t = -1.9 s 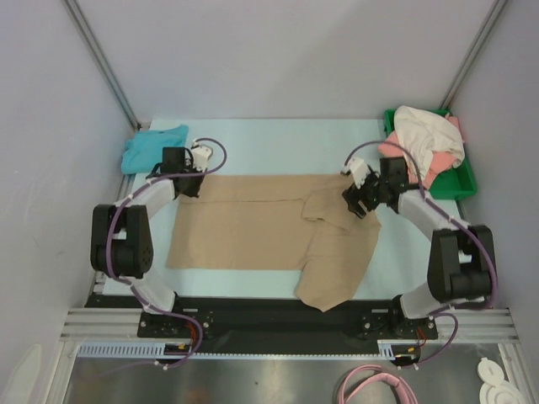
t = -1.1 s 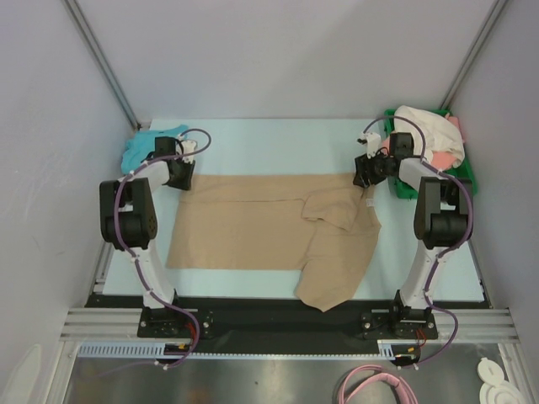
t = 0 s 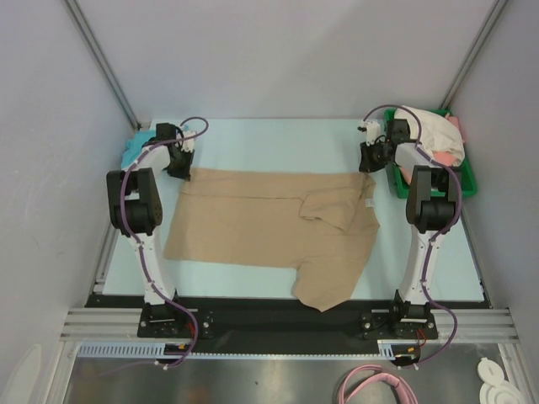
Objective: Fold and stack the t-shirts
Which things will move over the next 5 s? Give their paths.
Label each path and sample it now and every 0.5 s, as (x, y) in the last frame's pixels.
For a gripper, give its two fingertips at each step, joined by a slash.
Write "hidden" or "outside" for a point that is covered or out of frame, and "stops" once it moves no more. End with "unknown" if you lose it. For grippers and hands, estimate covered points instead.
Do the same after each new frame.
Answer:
tan t-shirt: (281, 227) (281, 227) (281, 227) (282, 222) (282, 217) (282, 211) stops
robot's left gripper: (189, 179)/(189, 179) (189, 179)/(189, 179) (189, 179)/(189, 179) (190, 176)/(190, 176) (192, 168)/(192, 168) (182, 163)/(200, 167) (176, 165)/(205, 174) (172, 186)/(200, 195) (168, 193)/(195, 201) (169, 197)/(194, 204) (164, 195)/(189, 201)
robot's right gripper: (361, 170)/(361, 169) (364, 173)/(369, 171) (365, 177)/(365, 177) (365, 169)/(365, 169) (365, 160)/(365, 160) (357, 165)/(376, 159) (349, 185)/(369, 169) (339, 233)/(351, 209) (352, 271)/(354, 245) (348, 292)/(342, 266) (344, 302)/(334, 282)

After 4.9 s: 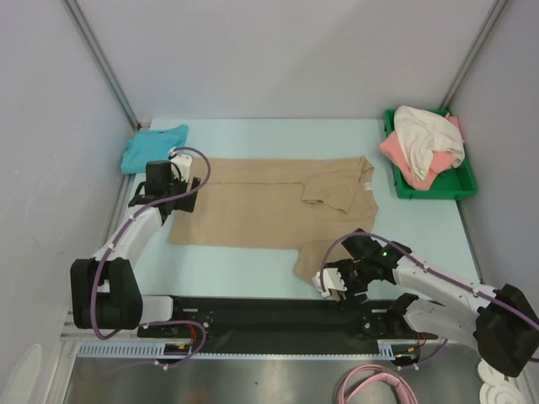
tan t-shirt: (282, 211) (282, 211) (282, 211) (282, 211) (282, 211) (281, 210) (281, 209) (279, 208) (277, 204) (278, 198) (279, 191)
robot's left gripper: (165, 194)/(190, 201) (160, 196)/(185, 202) (158, 196)/(184, 202) (156, 196)/(182, 201) (159, 210)/(179, 215) (167, 239)/(181, 242) (173, 236)/(176, 237) (174, 237)/(174, 237) (172, 228)/(172, 228) (172, 213)/(172, 213) (179, 191)/(179, 191)
robot's right gripper: (344, 302)/(334, 280) (342, 299)/(334, 282) (342, 300)/(335, 287) (335, 298)/(335, 296) (338, 280)/(338, 280) (340, 270)/(340, 270) (340, 268)/(340, 268) (349, 255)/(349, 255) (354, 223)/(354, 223) (355, 192)/(355, 192) (355, 173)/(355, 173)

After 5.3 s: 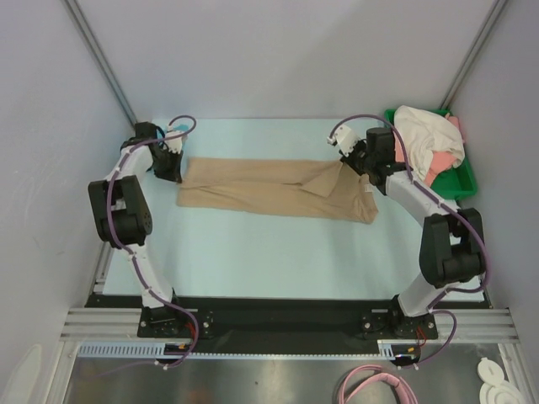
tan t-shirt: (280, 188) (280, 188) (280, 188) (280, 188) (280, 188) (280, 188) (280, 188) (280, 188) (280, 194) (280, 202) (280, 204)
robot's left gripper: (181, 181)/(181, 181) (180, 182)/(202, 190) (183, 196)/(204, 203) (181, 202)/(203, 211) (179, 207)/(201, 215) (177, 197)/(197, 209) (184, 204)/(193, 213) (185, 204)/(188, 208) (184, 228)/(184, 228) (187, 248)/(187, 248) (189, 254)/(189, 254)
robot's right gripper: (352, 158)/(352, 158) (341, 161)/(354, 148) (331, 190)/(341, 179) (328, 193)/(336, 183) (319, 168)/(328, 159) (341, 176)/(355, 166) (348, 189)/(363, 178) (347, 191)/(362, 181) (344, 199)/(358, 190) (347, 196)/(363, 188) (349, 191)/(364, 184)

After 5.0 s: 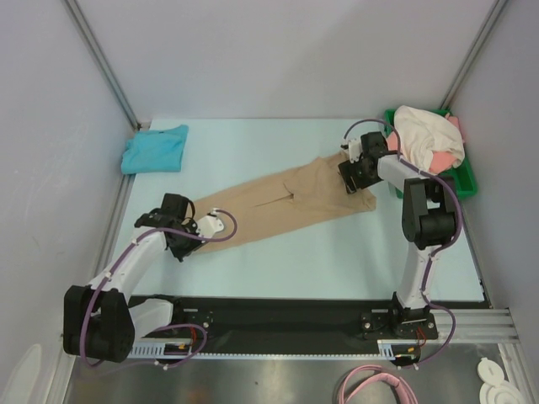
tan t-shirt: (280, 204) (281, 204) (285, 202) (290, 201) (300, 211) (314, 219) (315, 221) (315, 221) (315, 221) (315, 221) (310, 217)
robot's left gripper: (189, 254)/(189, 254) (190, 255)/(190, 255) (204, 268)/(204, 268) (238, 283)/(238, 283) (292, 295)/(292, 295) (326, 293)/(312, 319) (294, 163)/(303, 174) (290, 167)/(298, 167) (292, 168)/(299, 168) (294, 169)/(297, 169) (291, 169)/(291, 169)
robot's right gripper: (349, 191)/(364, 184) (353, 184)/(357, 182) (351, 164)/(351, 164) (339, 147)/(339, 147) (335, 141)/(335, 140) (337, 144)/(344, 142) (359, 149)/(369, 146) (354, 191)/(364, 187) stops

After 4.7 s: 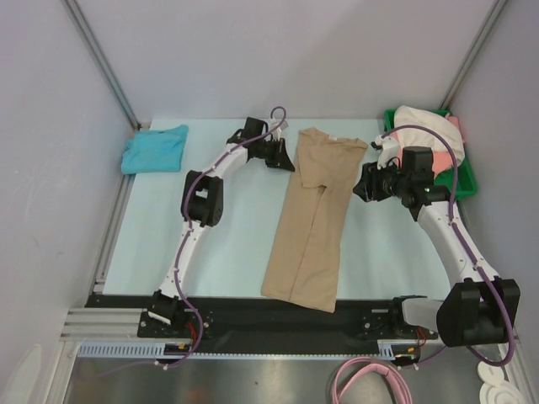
tan t-shirt: (315, 221) (306, 215) (298, 211) stops
robot's left gripper: (295, 170)/(295, 170) (280, 166)/(280, 166) (265, 164)/(265, 164) (246, 176)/(253, 175) (236, 232)/(246, 231) (251, 257)/(258, 259) (251, 272)/(259, 273) (258, 280)/(264, 280) (262, 282)/(263, 283) stops
robot's right gripper: (354, 190)/(365, 186) (354, 192)/(365, 188) (354, 192)/(365, 188) (356, 201)/(366, 201) (337, 246)/(348, 249) (338, 257)/(348, 261) (328, 273)/(338, 275) (326, 276)/(334, 277) (325, 278)/(332, 279) (326, 282)/(331, 283) (328, 286)/(328, 286)

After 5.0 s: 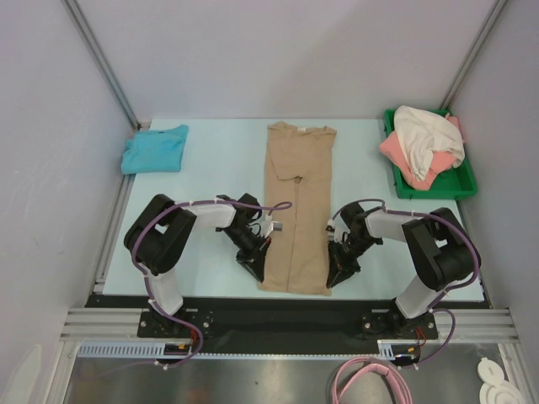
tan t-shirt: (297, 210) (298, 198) (298, 187) (298, 180) (298, 176) (298, 175) (298, 175) (298, 175) (298, 175) (300, 175) (303, 178)
robot's left gripper: (263, 281)/(263, 281) (263, 249)/(263, 249) (265, 220)/(265, 220) (268, 196)/(268, 196) (262, 172)/(269, 174) (253, 210)/(263, 212) (261, 216)/(268, 216) (264, 218)/(268, 217) (265, 219)/(266, 219) (263, 217)/(263, 217) (263, 206)/(263, 206)
robot's right gripper: (328, 286)/(328, 286) (326, 254)/(326, 254) (327, 226)/(327, 226) (332, 207)/(332, 207) (325, 181)/(331, 181) (335, 206)/(342, 206) (331, 219)/(338, 220) (325, 218)/(331, 220) (325, 220)/(326, 221) (335, 219)/(335, 219) (342, 214)/(342, 214)

